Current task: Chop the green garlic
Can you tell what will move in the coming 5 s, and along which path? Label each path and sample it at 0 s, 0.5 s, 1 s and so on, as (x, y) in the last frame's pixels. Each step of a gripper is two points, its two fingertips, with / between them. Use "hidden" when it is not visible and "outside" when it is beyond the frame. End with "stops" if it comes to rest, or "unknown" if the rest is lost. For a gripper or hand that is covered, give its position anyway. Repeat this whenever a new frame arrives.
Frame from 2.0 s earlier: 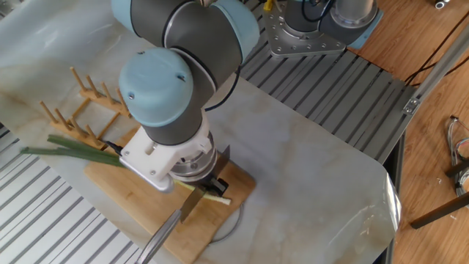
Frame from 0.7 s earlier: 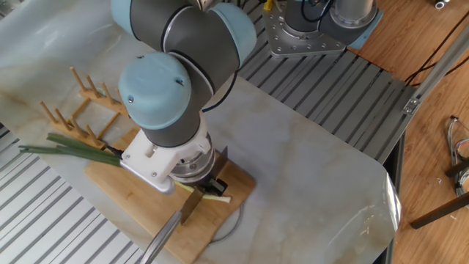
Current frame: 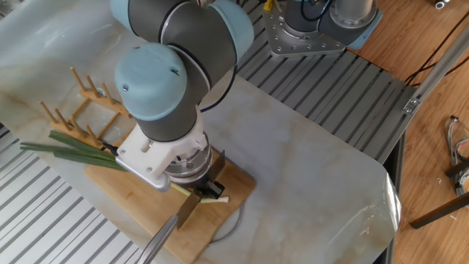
white garlic root piece: (214, 200) (214, 200) (214, 199) (214, 199) (215, 196) (215, 194) stops

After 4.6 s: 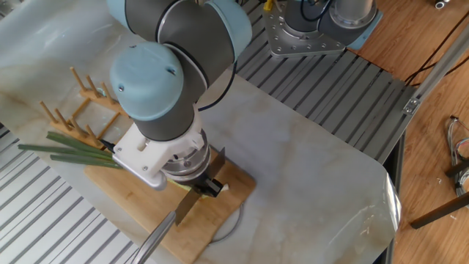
steel kitchen knife: (180, 209) (177, 212) (176, 214) (177, 215) (177, 213) (177, 211) (181, 206) (179, 202) (163, 196) (154, 194) (153, 195)
gripper: (201, 187)/(200, 187) (200, 191)/(200, 190) (197, 191)/(196, 191) (197, 195)/(196, 195) (199, 193)/(199, 192) (198, 189)/(197, 188) (204, 184)/(204, 184) (203, 178)/(202, 178) (186, 173)/(185, 173) (176, 172)/(176, 172) (173, 173)/(173, 173)

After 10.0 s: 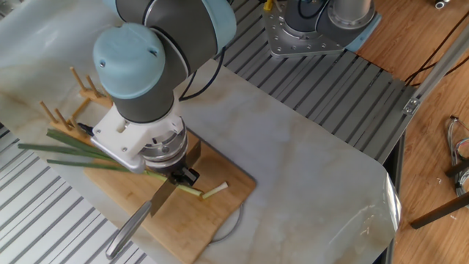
steel kitchen knife: (155, 199) (157, 201) (159, 203) (160, 204) (164, 204) (163, 207) (161, 208) (158, 204) (154, 200) (145, 195) (136, 193)
pale green garlic stem piece: (189, 189) (191, 190) (192, 190) (193, 191) (198, 193) (206, 189) stops
gripper: (176, 179)/(176, 179) (176, 180)/(176, 180) (180, 181)/(180, 180) (182, 184)/(181, 184) (186, 181)/(185, 180) (185, 186)/(185, 186) (183, 187)/(183, 187) (180, 183)/(180, 182) (177, 178)/(176, 177) (168, 173)/(167, 173) (160, 173)/(160, 173)

